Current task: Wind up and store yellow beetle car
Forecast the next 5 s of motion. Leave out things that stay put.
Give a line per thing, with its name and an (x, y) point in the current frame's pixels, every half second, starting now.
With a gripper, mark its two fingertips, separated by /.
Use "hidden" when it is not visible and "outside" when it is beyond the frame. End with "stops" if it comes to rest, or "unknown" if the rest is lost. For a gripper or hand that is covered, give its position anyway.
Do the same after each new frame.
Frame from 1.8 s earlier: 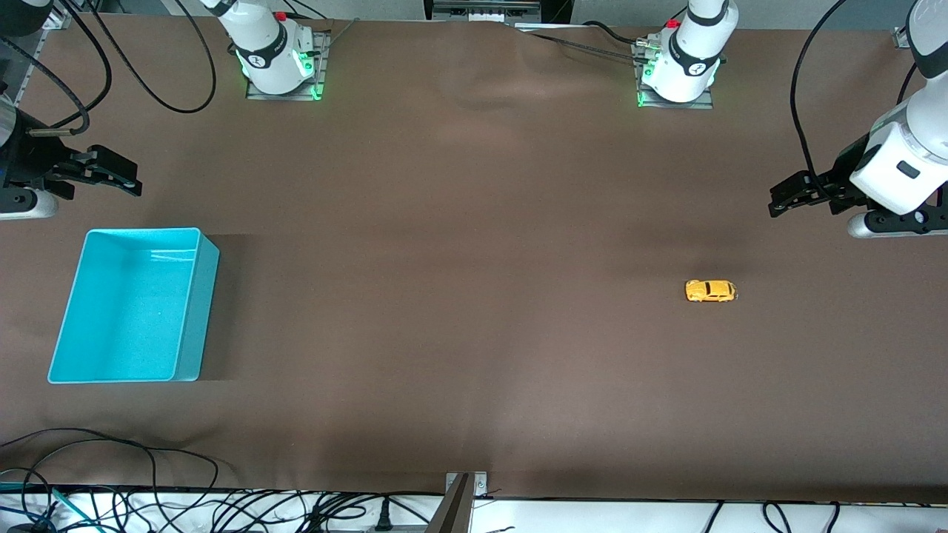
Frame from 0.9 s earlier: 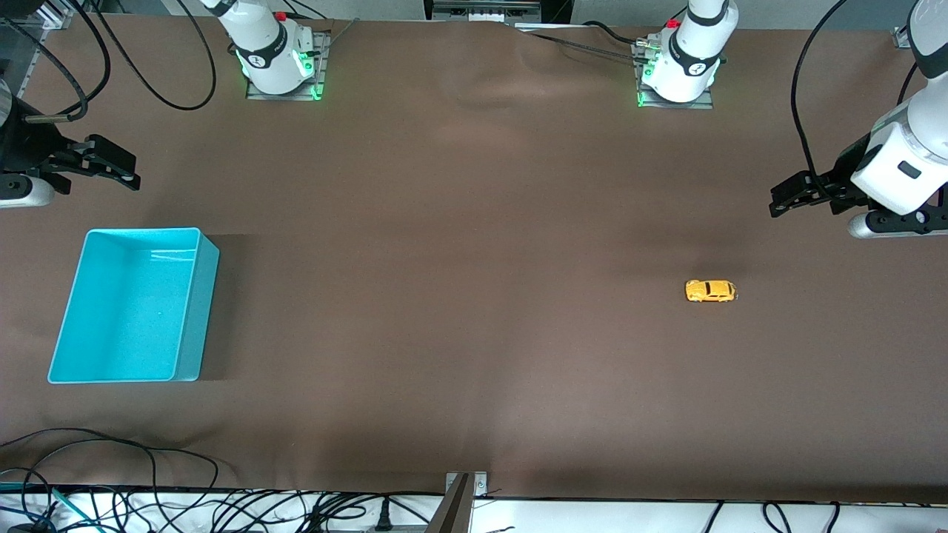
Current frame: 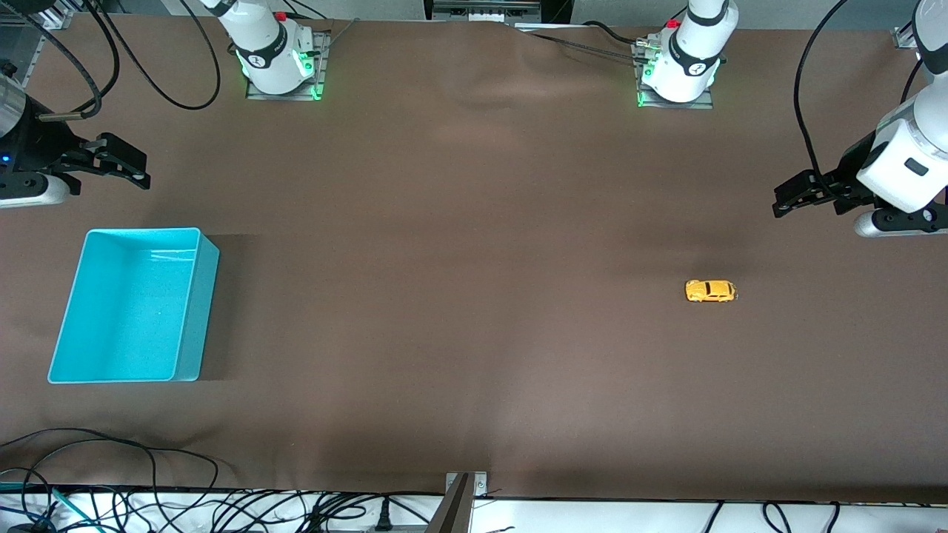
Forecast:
robot's left gripper: (778, 210)/(834, 208) (778, 210)/(834, 208) (778, 210)/(834, 208) (780, 211)/(838, 208) (773, 211)/(831, 209) (762, 216)/(818, 224) (745, 257)/(789, 281) (742, 275)/(767, 313) (708, 268)/(720, 306) (707, 272)/(711, 310) (710, 272)/(713, 308)
robot's right gripper: (81, 189)/(144, 184) (81, 189)/(145, 184) (82, 190)/(145, 184) (90, 190)/(154, 183) (94, 190)/(157, 182) (94, 190)/(158, 182) (110, 190)/(173, 181) stops

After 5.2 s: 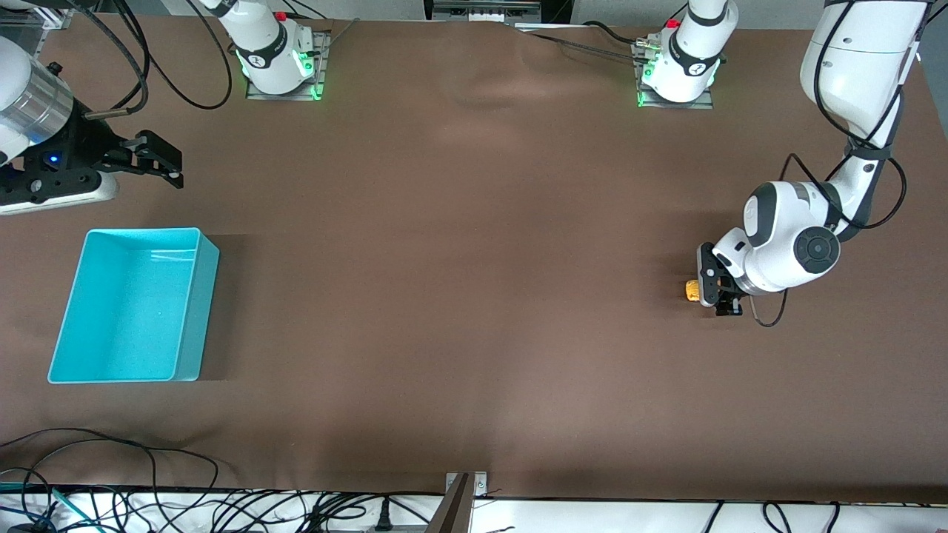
yellow beetle toy car: (709, 292) (706, 290) (700, 288) (694, 286) (729, 287) (755, 287) (742, 287) (615, 287) (487, 287) (377, 291) (300, 300)
robot's left gripper: (710, 274)/(712, 306) (707, 282)/(708, 299) (674, 280)/(675, 297) (670, 276)/(671, 294) (730, 278)/(732, 296) (755, 278)/(756, 296) (756, 278)/(757, 297) (778, 264)/(778, 302) (809, 251)/(814, 295) (815, 231)/(835, 276) (817, 205)/(855, 244)

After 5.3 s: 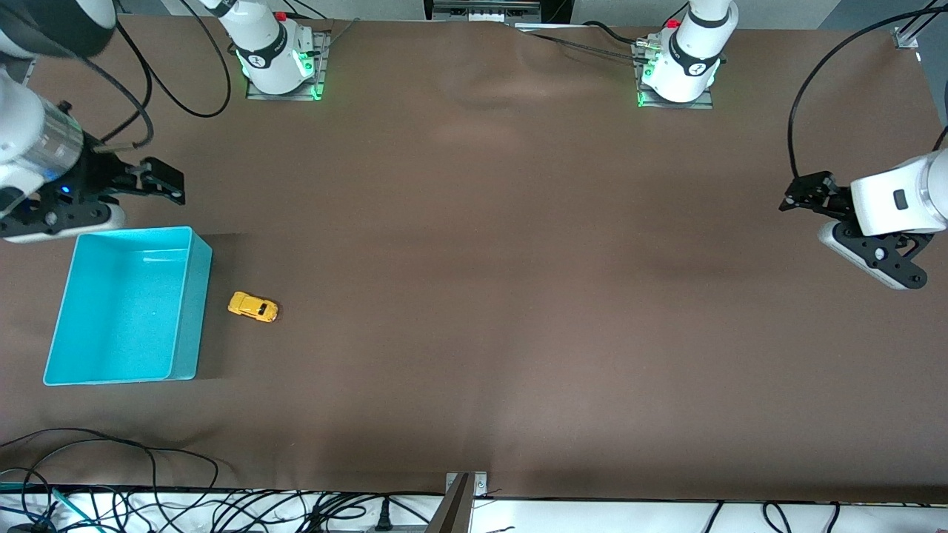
yellow beetle toy car: (253, 306) (253, 306) (253, 306) (253, 306) (253, 306) (253, 306) (253, 306) (253, 306) (252, 308) (247, 315) (231, 320)
robot's left gripper: (786, 205)/(833, 236) (757, 173)/(814, 197) (755, 159)/(816, 178) (771, 156)/(830, 171) (775, 158)/(835, 173) (776, 161)/(836, 172) (781, 163)/(841, 173) (793, 185)/(855, 194) stops
robot's right gripper: (120, 209)/(180, 200) (152, 238)/(207, 228) (191, 272)/(237, 251) (206, 307)/(243, 279) (224, 317)/(255, 284) (236, 312)/(264, 281) (240, 317)/(266, 285) (240, 322)/(265, 290) (238, 320)/(256, 295) (245, 321)/(256, 305) (219, 327)/(231, 309)

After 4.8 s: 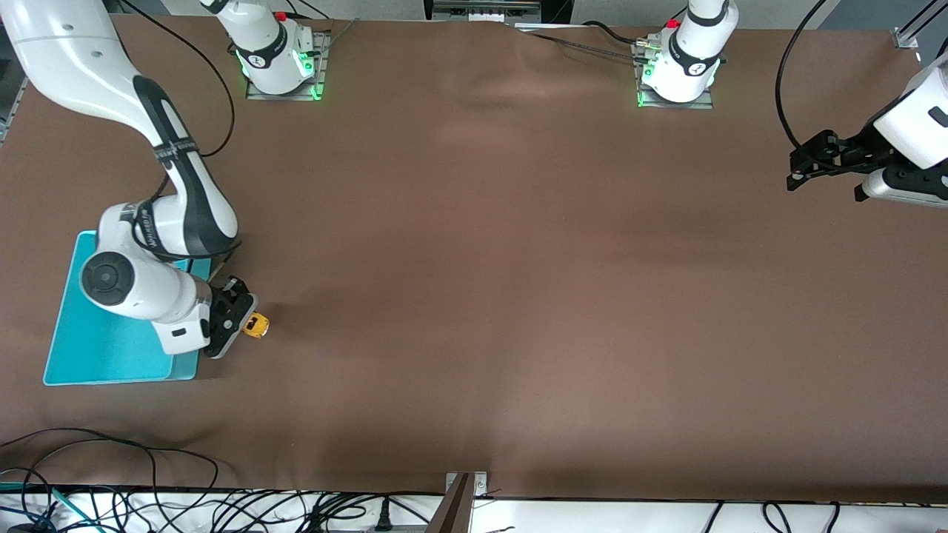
yellow beetle toy car: (244, 320) (207, 320) (170, 320) (144, 319) (151, 318) (157, 317) stops
robot's right gripper: (234, 326)/(246, 309) (176, 327)/(191, 308) (121, 327)/(133, 306) (135, 330)/(143, 309) (142, 331)/(148, 311) (154, 326)/(159, 307) (153, 331)/(159, 305) (143, 342)/(154, 302) (117, 329)/(141, 288) (118, 315)/(157, 279) (119, 289)/(167, 264)

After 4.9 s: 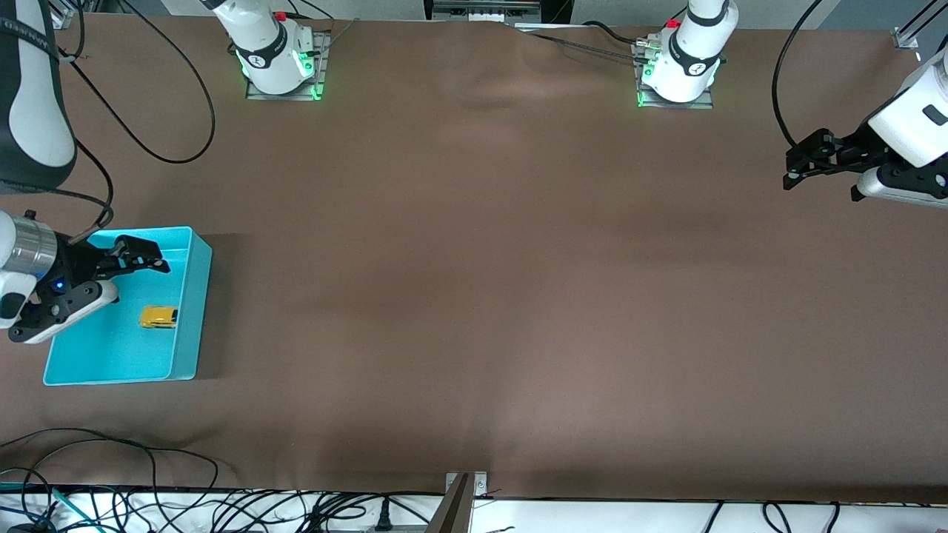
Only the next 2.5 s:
robot's right gripper: (119, 295)/(166, 268) (125, 261)/(178, 246) (98, 228)/(158, 222) (99, 204)/(158, 206) (90, 191)/(148, 196) (62, 191)/(121, 196)

